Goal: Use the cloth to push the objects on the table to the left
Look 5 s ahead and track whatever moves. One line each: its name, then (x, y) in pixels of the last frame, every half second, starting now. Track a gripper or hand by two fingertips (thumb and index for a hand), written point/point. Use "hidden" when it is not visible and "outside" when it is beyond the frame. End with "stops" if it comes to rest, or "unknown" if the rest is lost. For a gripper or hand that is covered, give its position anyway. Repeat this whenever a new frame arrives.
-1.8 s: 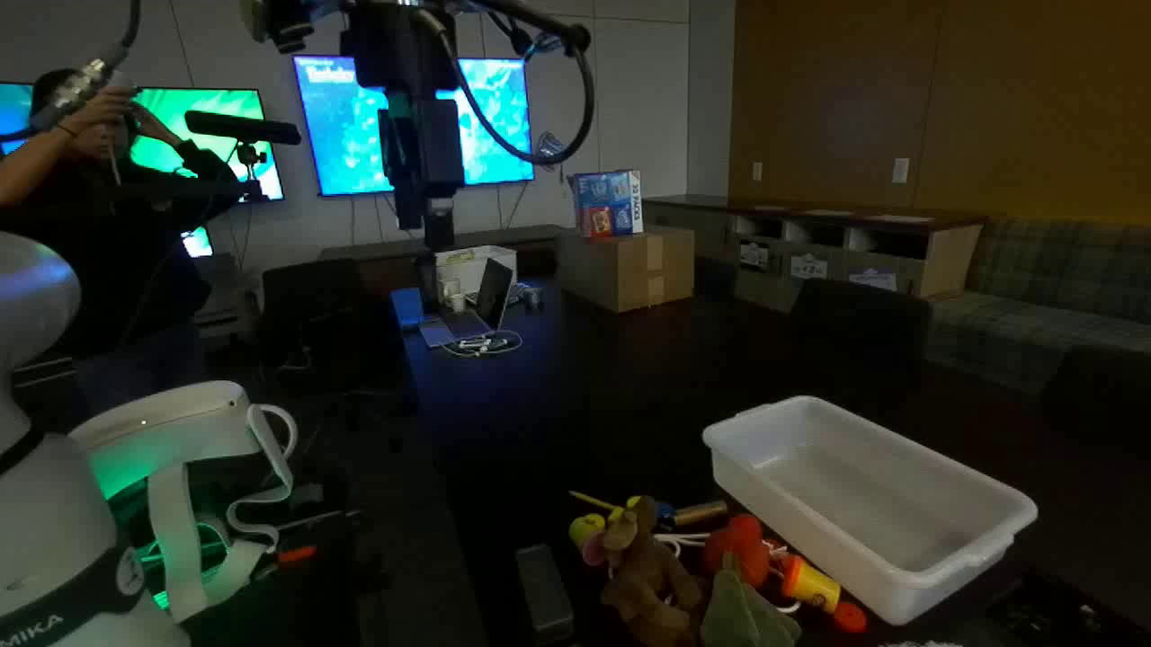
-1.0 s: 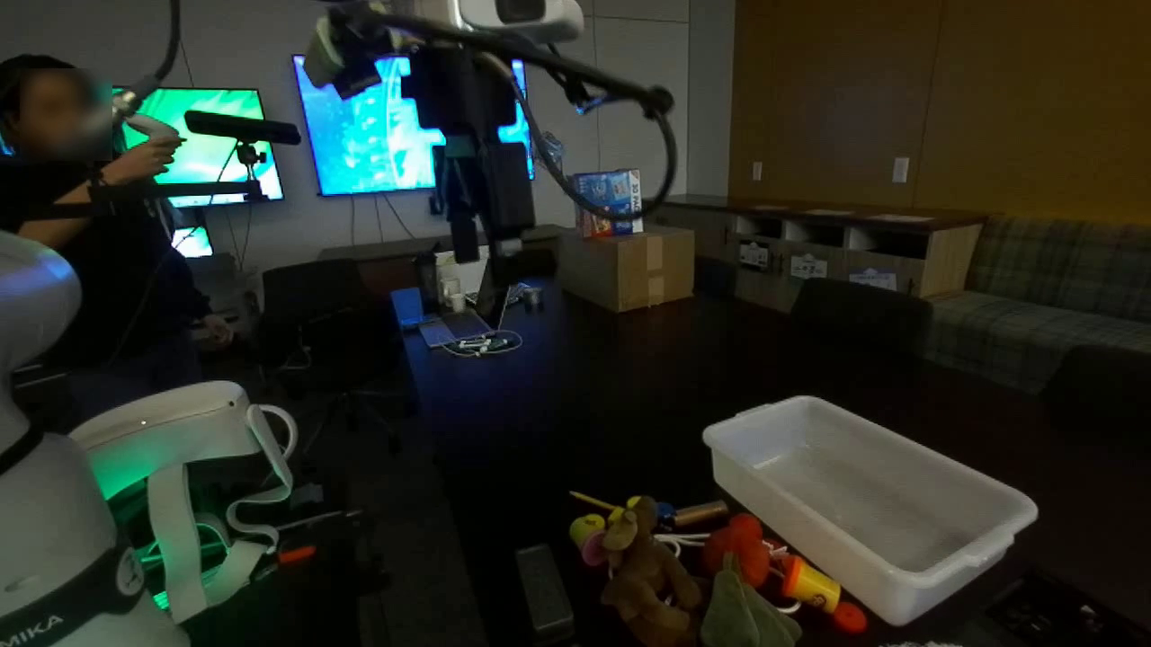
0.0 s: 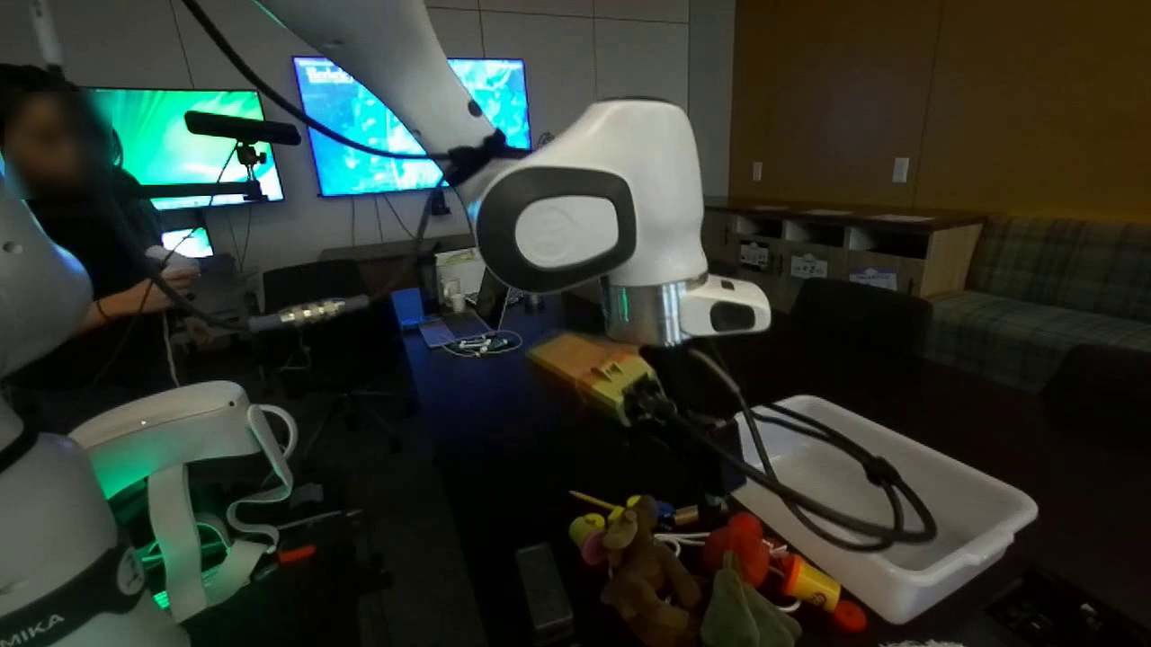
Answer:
hand (holding controller) on the left: (180, 268)/(198, 275) (167, 304)/(187, 312) (144, 336)/(164, 349) (138, 352)/(160, 367) (128, 353)/(153, 367) (122, 354)/(149, 367) outside outside outside outside outside
gripper: (712, 518)/(647, 475) outside/(709, 609) outside outside outside outside outside outside outside outside outside

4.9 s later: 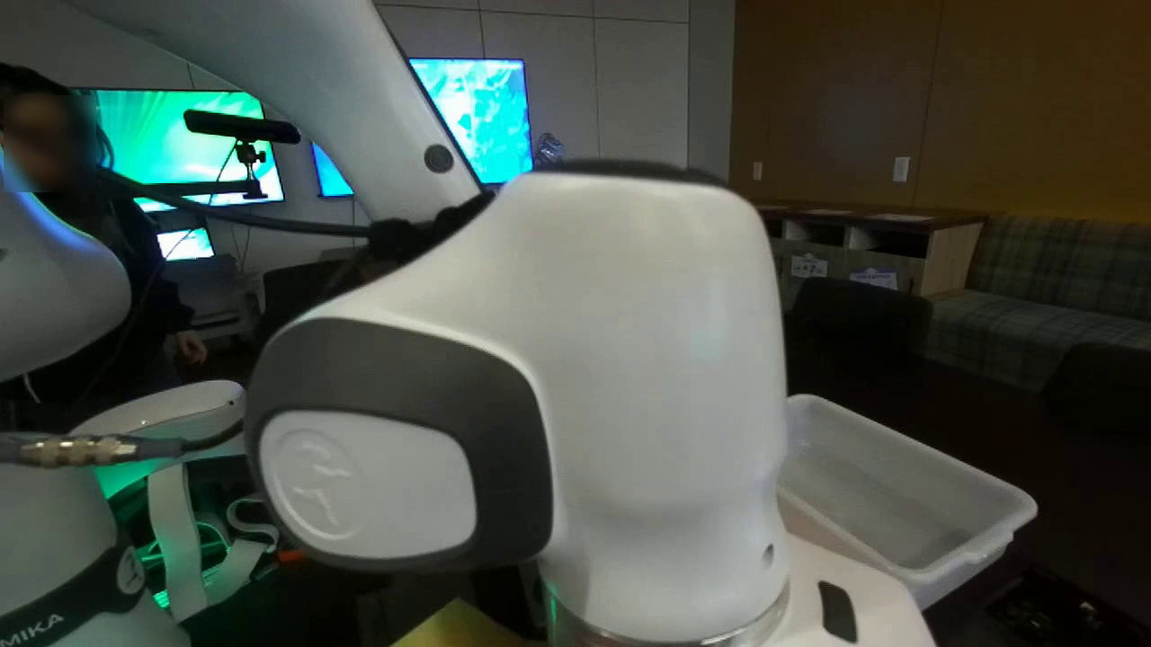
white cloth: hidden hidden hidden (498, 629) (485, 591) (470, 524) (463, 459) (500, 454) (570, 473) (733, 563) hidden
hand (holding controller) on the left: outside outside (151, 275)/(174, 288) (191, 282)/(213, 290) (232, 280)/(253, 288) (247, 252)/(266, 259) (243, 217)/(262, 221) (175, 189)/(199, 197) (130, 184)/(156, 194) (146, 240)/(170, 249) (164, 285)/(186, 295)
gripper: outside outside outside outside/(485, 637) (494, 560)/(480, 548) (486, 490)/(474, 482) (468, 423)/(458, 416) (498, 398)/(487, 390) (568, 416)/(554, 405) (730, 509)/(706, 490) outside

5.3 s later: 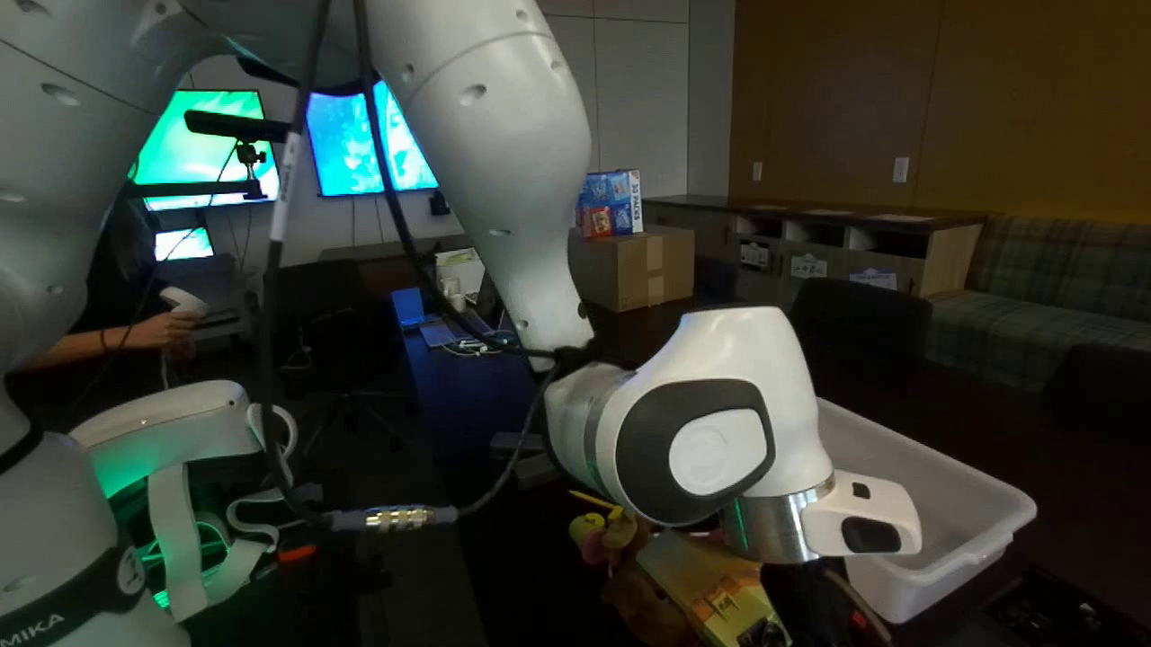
white cloth: hidden hidden hidden (728, 624) (640, 566) (556, 498) (529, 467) (535, 466) (552, 494) (599, 534) (753, 616)
brown plush animal: (644, 575) (644, 575) (642, 571) hidden (628, 467) (621, 432) stops
green plush toy: hidden (743, 611) (743, 607) (711, 554) (661, 496) (636, 467) (633, 465) (633, 465) (633, 465) (633, 465) hidden
red plush toy: hidden hidden (737, 548) (725, 520) (689, 488) (672, 485) (669, 485) (669, 485) (669, 485) (669, 485) hidden
yellow and orange toy cup with string: hidden (811, 584) (811, 584) (804, 579) (783, 565) stops
yellow tub with pink lid: (590, 537) (589, 537) (583, 534) (564, 513) (541, 482) hidden hidden hidden hidden (518, 437) (518, 437)
yellow pencil: (602, 503) hidden hidden hidden hidden (668, 443) (671, 439) (671, 439) (671, 439) (671, 439) hidden
grey rectangular block: (547, 465) (547, 465) hidden hidden (547, 465) hidden hidden hidden hidden (509, 422) (509, 422)
hand (holding controller) on the left: (176, 311)/(198, 322) (192, 326)/(212, 335) (214, 334)/(236, 341) (243, 305)/(261, 314) (263, 288)/(282, 294) (280, 274)/(297, 279) (265, 248)/(281, 254) (226, 221)/(243, 227) (185, 227)/(205, 236) (164, 241)/(186, 252) (215, 285)/(238, 293)
gripper: outside outside outside (695, 645)/(678, 633) (613, 545)/(601, 538) (537, 485)/(528, 480) (517, 447)/(508, 443) (531, 418)/(522, 414) (542, 419)/(532, 412) (599, 495)/(586, 482) (763, 616)/(741, 597)

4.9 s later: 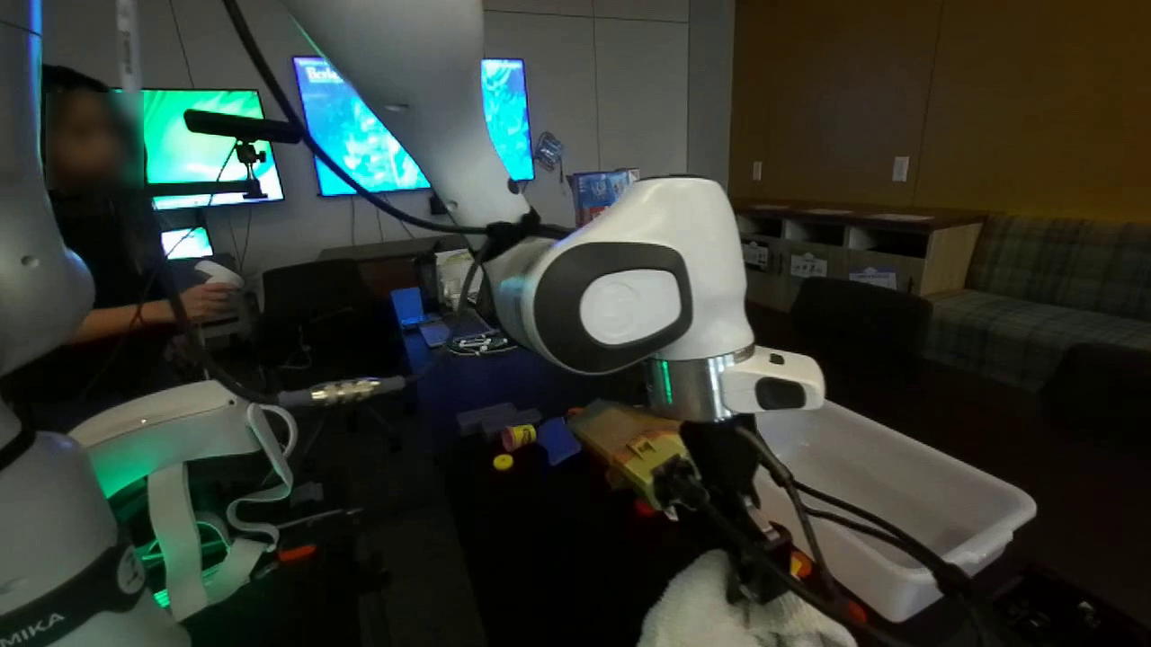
white cloth: (741, 615) (828, 627) (867, 630) (870, 636) (855, 636) (809, 617) (728, 574) (649, 520) (584, 476) (558, 456) (558, 464)
brown plush animal: (617, 428) (617, 428) (617, 428) (617, 428) (617, 428) (617, 428) (615, 427) (608, 422) (597, 409) (584, 397) (584, 399)
green plush toy: hidden (633, 465) (633, 465) (633, 465) (633, 465) (631, 465) (617, 462) (583, 441) (558, 408) (553, 389) (556, 390)
red plush toy: hidden (669, 485) (669, 485) (669, 485) (669, 485) (668, 485) (649, 479) (595, 451) (553, 420) (536, 403) (536, 403)
yellow and orange toy cup with string: (775, 561) (775, 561) (775, 561) (775, 561) (772, 560) (747, 544) (680, 501) (611, 465) (565, 434) (543, 421) (541, 424)
orange disc: (847, 616) hidden hidden hidden hidden hidden hidden hidden (727, 500) stops
wooden cylinder: hidden hidden (705, 485) (705, 485) hidden hidden hidden hidden (678, 467) stops
hand (holding controller) on the left: (210, 282)/(234, 291) (243, 300)/(265, 306) (259, 326)/(279, 332) (256, 347)/(276, 353) (256, 335)/(276, 343) (262, 312)/(282, 318) (279, 298)/(298, 303) (298, 285)/(313, 292) (305, 272)/(320, 277) (267, 254)/(284, 258) (192, 257)/(212, 264)
gripper: (742, 606)/(721, 587) (852, 635)/(828, 617) (898, 626)/(875, 610) outside outside (826, 609)/(811, 594) (738, 546)/(726, 535) (664, 500)/(656, 490) (599, 460)/(595, 452) (571, 429)/(568, 421) (579, 436)/(574, 428)

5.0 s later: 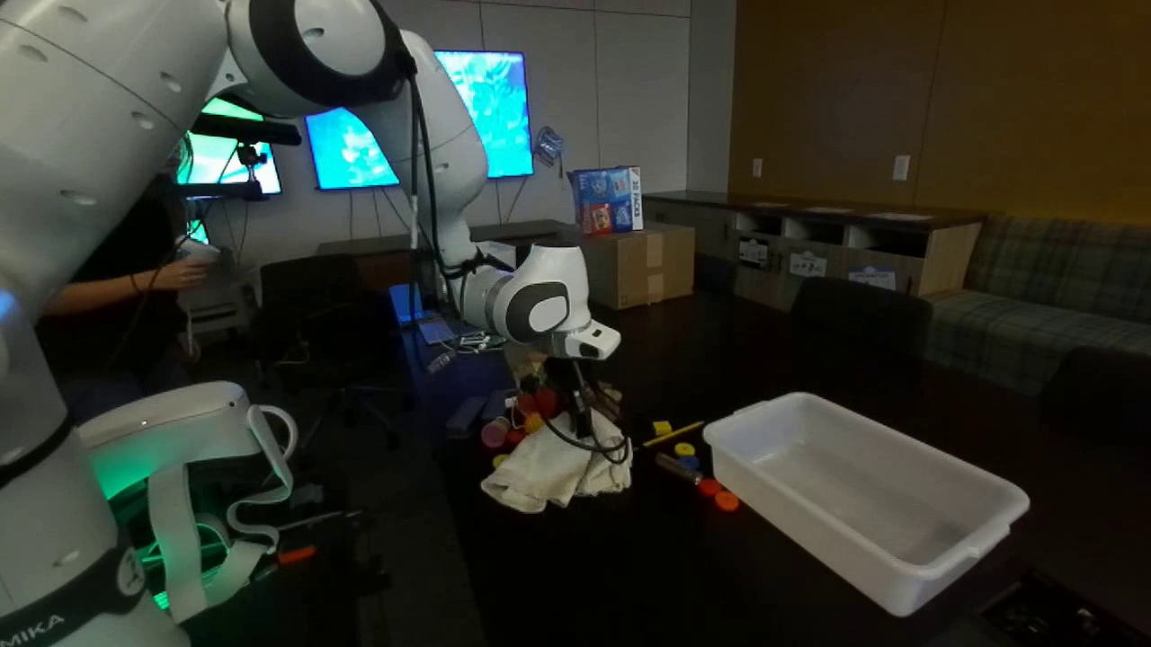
white cloth: (558, 464) (596, 530) (696, 604) (721, 599) (715, 577) (706, 555) (689, 526) (665, 492) (641, 458) (653, 412) (691, 359)
orange disc: (727, 500) (727, 500) hidden hidden hidden hidden hidden hidden (707, 449) stops
wooden cylinder: (678, 467) (678, 467) hidden hidden hidden hidden hidden hidden (606, 433) stops
hand (holding controller) on the left: (192, 257)/(212, 264) (198, 290)/(219, 299) (246, 307)/(266, 315) (285, 309)/(303, 315) (300, 307)/(318, 312) (314, 305)/(330, 309) (322, 295)/(338, 299) (325, 279)/(340, 283) (328, 263)/(342, 267) (332, 236)/(347, 239) (338, 200)/(352, 203)
gripper: (579, 436)/(574, 428) (628, 548)/(624, 535) (752, 640)/(742, 623) (782, 594)/(773, 582) (761, 549)/(754, 540) (745, 519)/(738, 511) (740, 504)/(733, 496) (701, 466)/(695, 460) (658, 431)/(653, 426) (641, 386)/(636, 382) (673, 304)/(667, 299)

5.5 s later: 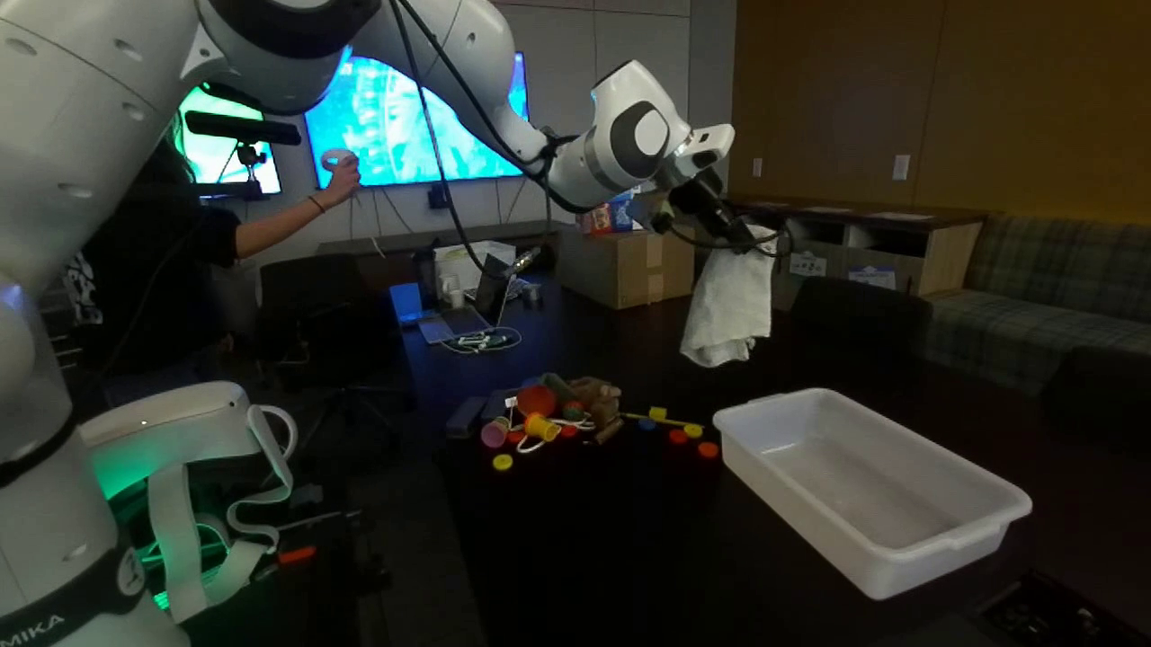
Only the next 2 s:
white cloth: (730, 302) (812, 340) (863, 430) (881, 492) (881, 492)
hand (holding controller) on the left: (343, 162)/(358, 165) (376, 187)/(394, 190) outside outside (144, 113)/(165, 120)
gripper: (749, 255)/(741, 251) (846, 279)/(834, 275) (905, 332)/(884, 323) (911, 295)/(863, 285) (813, 268)/(764, 256)

